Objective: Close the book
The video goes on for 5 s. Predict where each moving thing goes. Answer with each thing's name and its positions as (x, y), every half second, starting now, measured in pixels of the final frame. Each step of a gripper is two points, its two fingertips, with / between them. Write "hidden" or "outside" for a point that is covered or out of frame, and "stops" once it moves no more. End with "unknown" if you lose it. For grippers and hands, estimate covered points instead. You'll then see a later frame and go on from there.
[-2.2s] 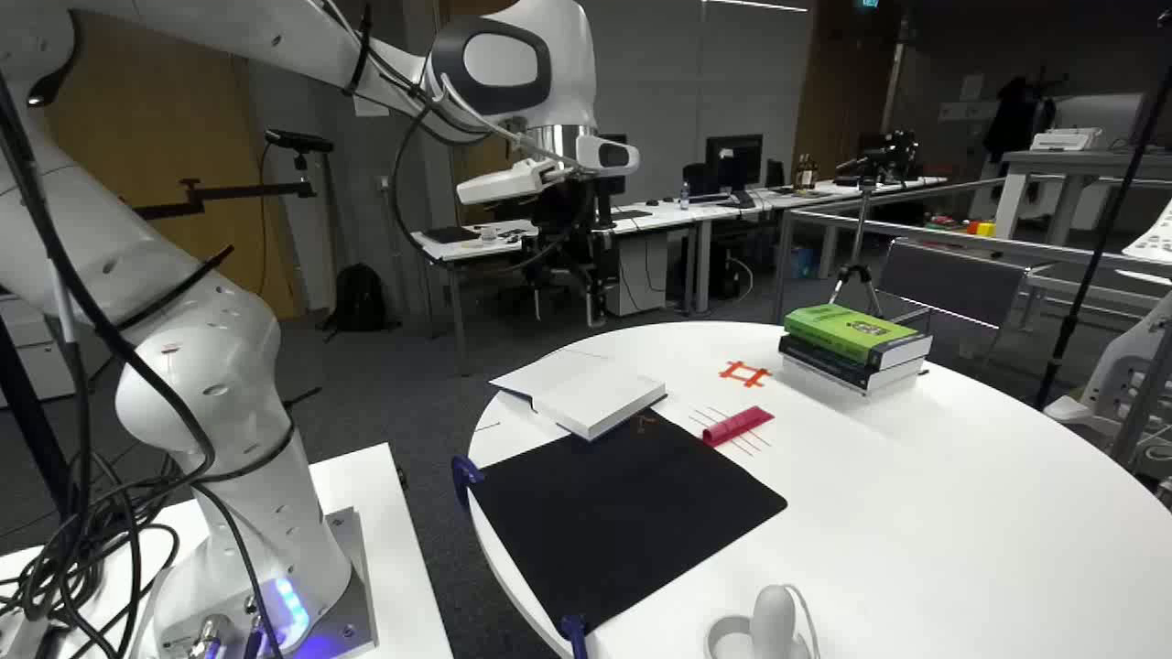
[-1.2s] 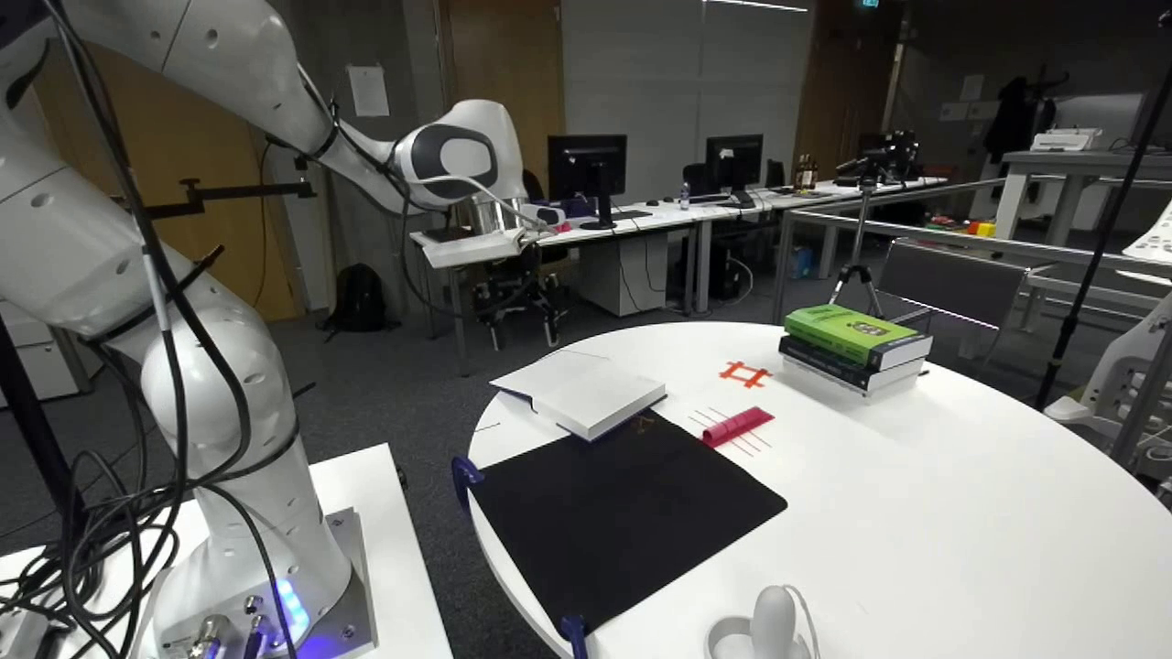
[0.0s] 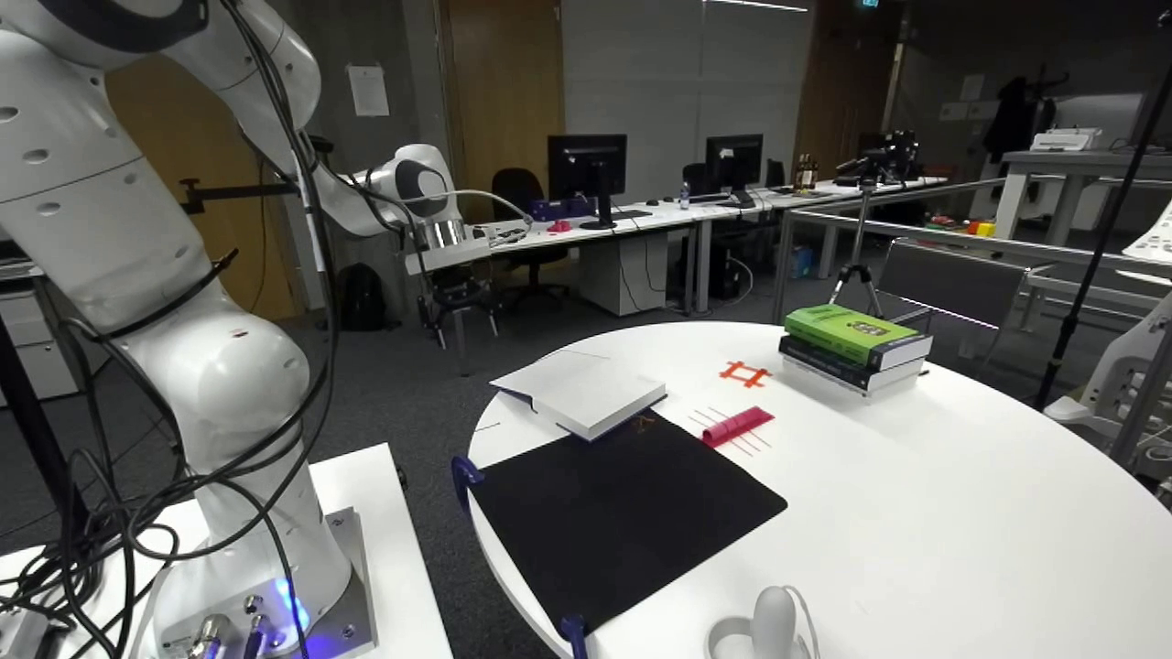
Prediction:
gripper: (496, 334)/(451, 347) (497, 334)/(451, 348) (482, 330)/(443, 352) (473, 340)/(441, 367) (499, 350)/(467, 375) (504, 362)/(471, 386) (506, 351)/(481, 380) (506, 345)/(485, 376) (508, 358)/(487, 389) (511, 357)/(492, 387) (516, 358)/(499, 390)

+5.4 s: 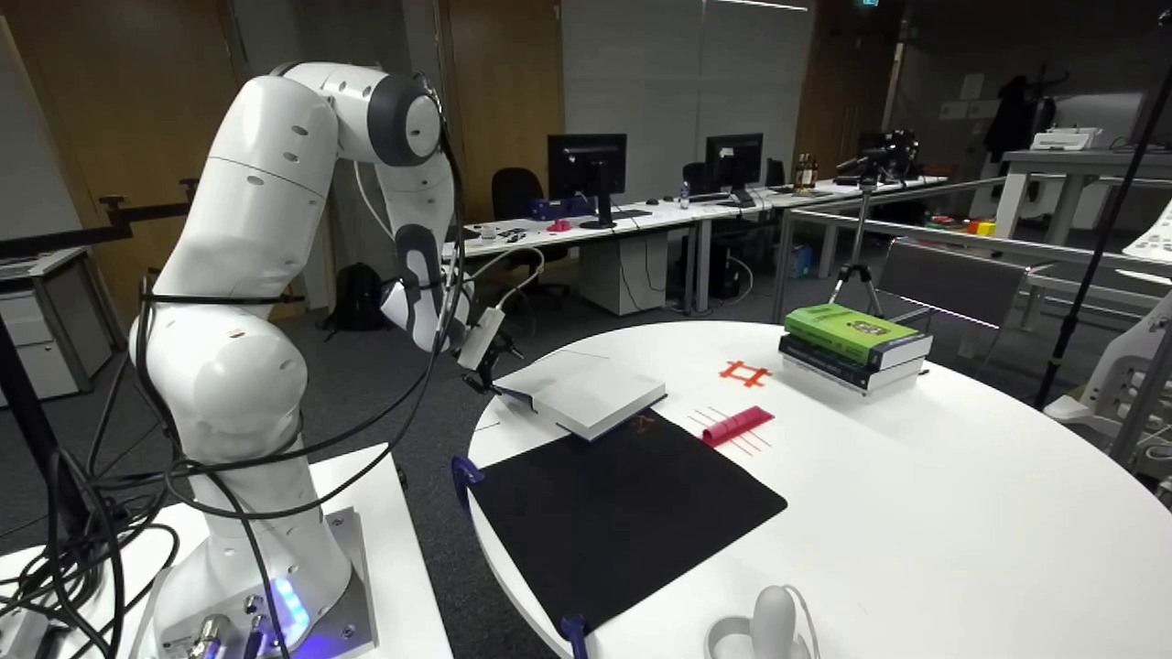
blue hardcover book: (579, 390) (579, 390) (579, 390) (579, 388) (580, 387) (580, 385) (583, 379) (586, 373) (588, 368) stops
gripper: (519, 358)/(503, 390) (520, 359)/(505, 391) (522, 361)/(508, 393) (527, 360)/(514, 392) (529, 359)/(516, 391) (529, 354)/(516, 386) (530, 336)/(519, 368) (534, 321)/(521, 354) (545, 316)/(528, 348) (554, 314)/(533, 343) (561, 311)/(539, 339)

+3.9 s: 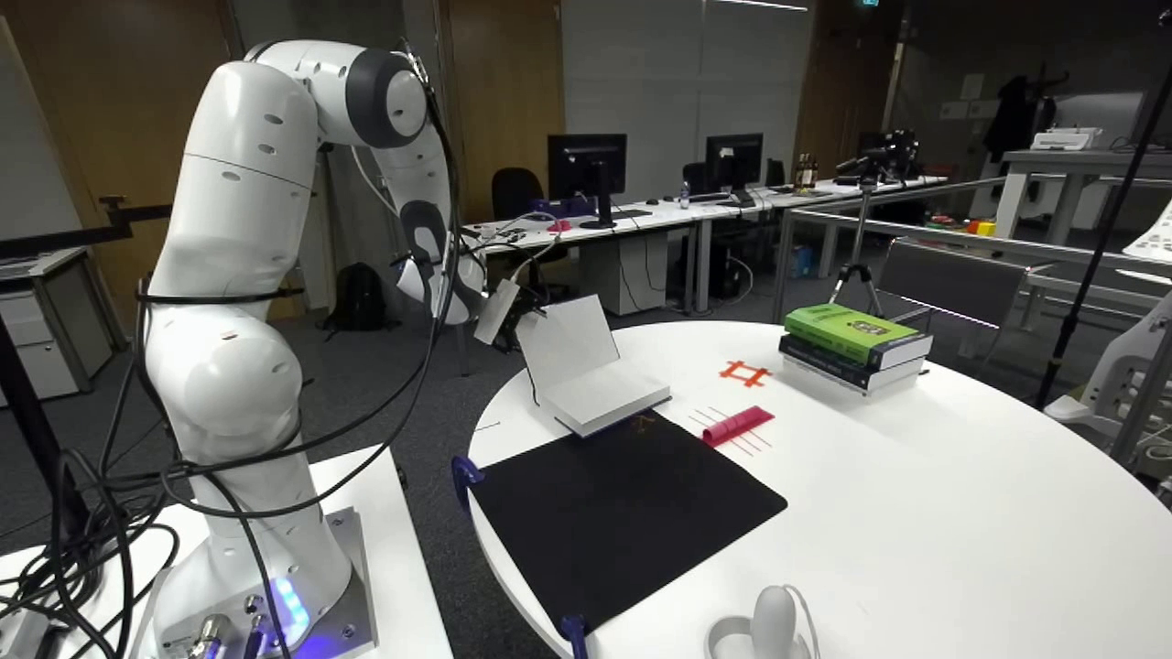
blue hardcover book: (588, 368) (592, 367) (595, 366) (600, 368) (605, 381) (609, 391) stops
gripper: (543, 316)/(527, 349) (553, 314)/(533, 344) (561, 312)/(538, 340) (570, 302)/(547, 329) (578, 304)/(554, 328) (590, 314)/(565, 337) (586, 321)/(559, 340) (572, 320)/(542, 332) (568, 301)/(536, 312) (567, 275)/(533, 289) (561, 252)/(525, 266)

